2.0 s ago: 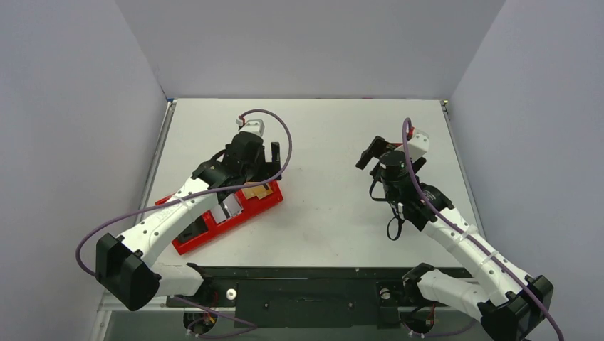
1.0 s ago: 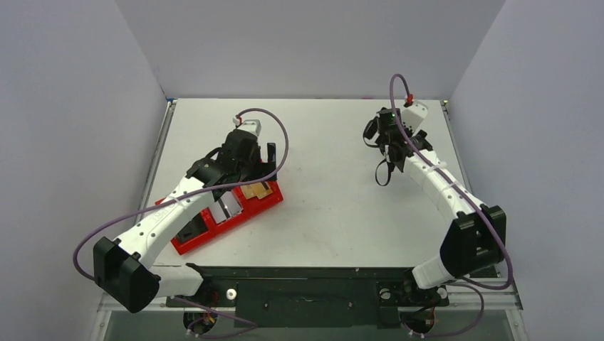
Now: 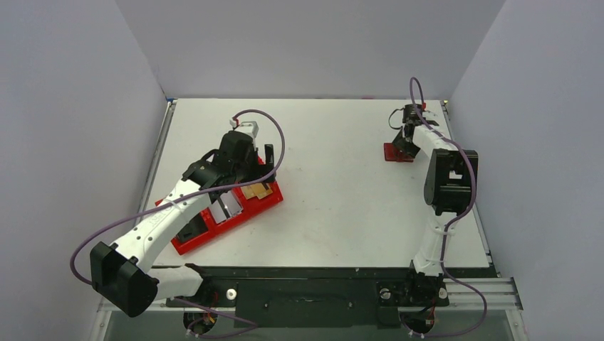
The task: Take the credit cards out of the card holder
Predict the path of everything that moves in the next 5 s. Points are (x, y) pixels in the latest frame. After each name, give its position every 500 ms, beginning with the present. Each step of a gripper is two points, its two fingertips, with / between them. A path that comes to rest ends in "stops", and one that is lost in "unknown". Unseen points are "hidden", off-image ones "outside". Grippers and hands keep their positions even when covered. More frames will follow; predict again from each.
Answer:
red card holder: (399, 153) (399, 153) (402, 153) (402, 153) (402, 153) (402, 153) (394, 162) (345, 192) (334, 222) (346, 222) (347, 217)
robot's left gripper: (247, 173)/(275, 172) (247, 173)/(274, 173) (247, 173)/(275, 173) (247, 173)/(275, 173) (247, 173)/(274, 172) (247, 174)/(274, 173) (249, 179)/(275, 177) (253, 191)/(278, 188) (262, 197)/(286, 195) (302, 204)/(314, 204) (311, 207)/(322, 208)
robot's right gripper: (398, 147)/(405, 152) (396, 148)/(401, 151) (395, 150)/(401, 153) (398, 150)/(404, 152) (399, 150)/(404, 152) (402, 151)/(402, 151) (388, 160)/(388, 160) (338, 195)/(338, 195) (342, 229)/(342, 229) (362, 220)/(362, 220) (366, 202)/(366, 202)

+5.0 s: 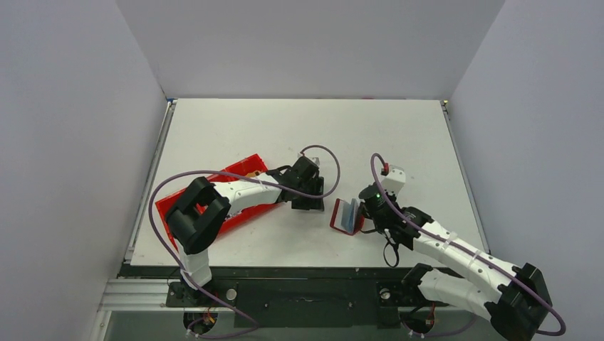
red card holder: (347, 217) (350, 218) (342, 218) (317, 222) stops
robot's left gripper: (311, 208)/(323, 208) (314, 209)/(325, 209) (309, 212)/(320, 211) (291, 214)/(302, 213) (295, 209)/(306, 209) (271, 192)/(285, 189) (247, 190)/(262, 185) (250, 193)/(265, 189) (253, 196)/(268, 192) (259, 199)/(273, 195) (260, 199)/(274, 195)
robot's right gripper: (367, 202)/(367, 202) (378, 209)/(378, 209) (357, 201)/(357, 201) (332, 207)/(333, 207) (331, 194)/(342, 197) (307, 204)/(320, 204) (295, 220)/(311, 217) stops

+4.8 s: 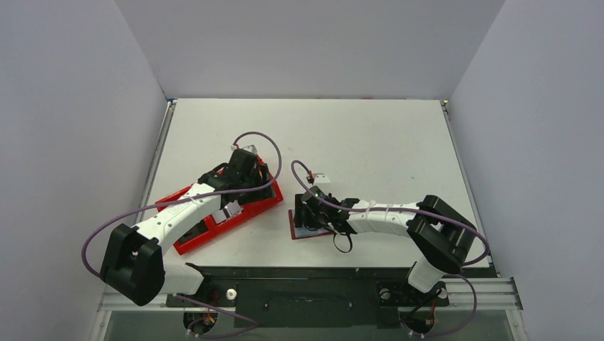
robot's left gripper: (259, 199)/(274, 195) (261, 200)/(275, 196) (265, 204)/(280, 200) (277, 211)/(286, 209) (290, 205)/(291, 205) (295, 210)/(295, 210) (298, 212)/(298, 212) (302, 215)/(302, 215) (316, 213)/(316, 213) (318, 215)/(318, 215) (298, 199)/(299, 199)
robot's right gripper: (296, 220)/(311, 220) (300, 220)/(311, 220) (305, 218)/(307, 218) (305, 216)/(305, 216) (305, 216)/(305, 216) (305, 218)/(305, 218) (304, 218)/(308, 219) (313, 214)/(320, 216) (328, 207)/(337, 210) (332, 210)/(341, 213) (309, 209)/(319, 210)

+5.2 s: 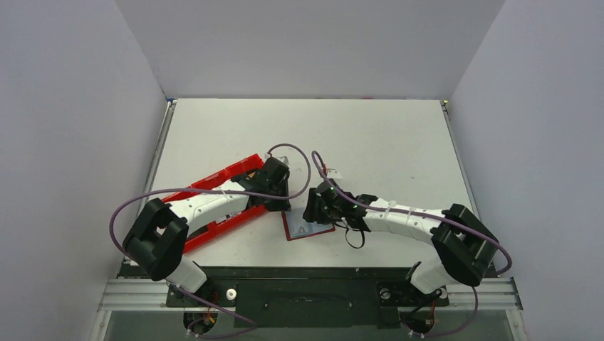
silver credit card: (301, 223) (301, 223) (301, 223) (304, 223) (308, 222) (309, 222) stops
robot's right gripper: (305, 216)/(313, 217) (300, 216)/(306, 216) (302, 218)/(308, 219) (304, 217)/(309, 219) (309, 215)/(312, 217) (310, 217)/(311, 217) (313, 216)/(313, 216) stops

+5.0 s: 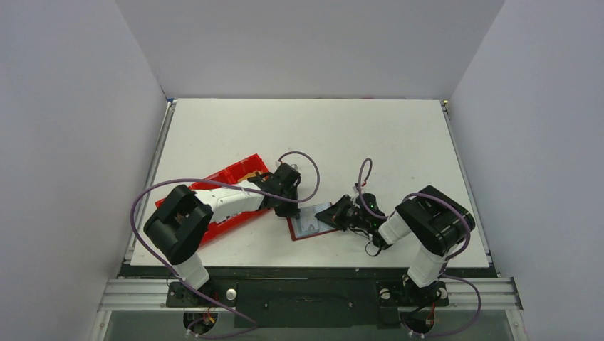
silver credit card: (313, 220) (318, 220) (321, 219) (323, 219) (322, 217) (323, 212) (323, 204) (322, 198) (321, 195) (315, 194) (292, 196)
robot's left gripper: (298, 216)/(298, 216) (298, 216)/(298, 216) (298, 216)/(298, 216) (296, 215)/(296, 215) (298, 209)/(307, 209) (302, 213)/(313, 211) (306, 213)/(318, 208) (316, 200)/(325, 192) (322, 195)/(322, 195) (321, 195)/(321, 195) (289, 193)/(289, 193)
robot's right gripper: (316, 215)/(316, 215) (323, 215)/(323, 215) (328, 215)/(328, 215) (332, 215)/(332, 215) (328, 211)/(328, 211) (329, 206)/(329, 206) (331, 199)/(331, 199) (329, 194)/(329, 194) (330, 193)/(330, 193) (330, 185)/(338, 196) (332, 188)/(344, 198)

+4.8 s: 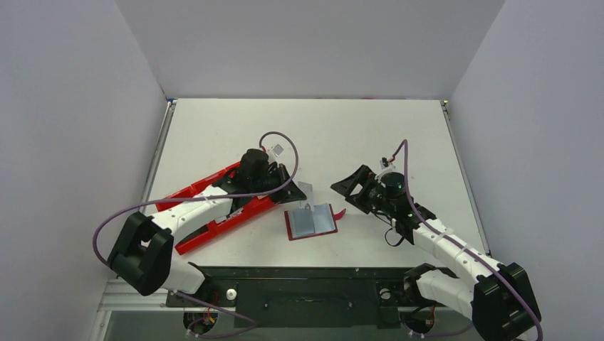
silver credit card: (305, 195) (267, 199) (229, 203) (225, 205) stops
robot's left gripper: (306, 196)/(306, 196) (252, 190)/(252, 190) (218, 199)/(218, 199) (215, 203)/(215, 203) (212, 203)/(221, 200) (221, 196)/(234, 190) (242, 192)/(257, 186) (250, 196)/(266, 191) (255, 200)/(271, 195) (267, 206)/(282, 202) (287, 216)/(291, 216)
robot's right gripper: (332, 187)/(343, 197) (331, 189)/(344, 198) (331, 190)/(345, 199) (331, 192)/(345, 200) (331, 192)/(345, 200) (322, 199)/(339, 205) (301, 211)/(320, 211) (297, 221)/(313, 220) (301, 220)/(307, 220) (307, 220)/(307, 220) (308, 220)/(308, 220)

